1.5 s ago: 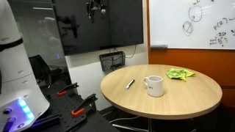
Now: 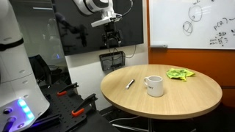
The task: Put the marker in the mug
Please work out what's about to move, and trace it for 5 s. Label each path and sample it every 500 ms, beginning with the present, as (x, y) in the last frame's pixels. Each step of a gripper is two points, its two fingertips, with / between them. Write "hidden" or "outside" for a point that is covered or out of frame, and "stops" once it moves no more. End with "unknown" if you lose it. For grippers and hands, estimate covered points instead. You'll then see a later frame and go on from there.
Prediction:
white marker with black cap: (130, 84) (130, 84) (130, 84) (130, 84) (130, 84) (130, 84) (131, 84) (131, 83) (131, 76) (129, 73) (127, 70)
gripper: (119, 47)/(109, 48) (124, 53)/(114, 54) (125, 57)/(114, 58) (130, 69)/(120, 68) (134, 77)/(124, 75) (136, 81)/(127, 79) (133, 82)/(130, 82) (134, 81)/(132, 81) (131, 73)/(129, 73) (128, 70)/(126, 70) (125, 66)/(123, 66)

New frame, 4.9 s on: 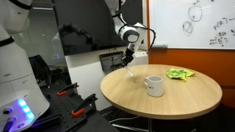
white marker with black cap: (128, 70) (126, 69) (130, 69) (140, 66) (147, 65) (149, 66) (151, 67) (153, 68) (153, 73) (154, 79) (156, 83)
gripper: (125, 66)/(123, 67) (124, 65)/(122, 66) (125, 64)/(124, 65) (136, 60)/(135, 61) (145, 59)/(143, 60) (149, 59)/(146, 60) (152, 59)/(149, 61) (152, 61)/(150, 62) (150, 66)/(147, 67) (153, 69)/(148, 71) (155, 61)/(145, 64)

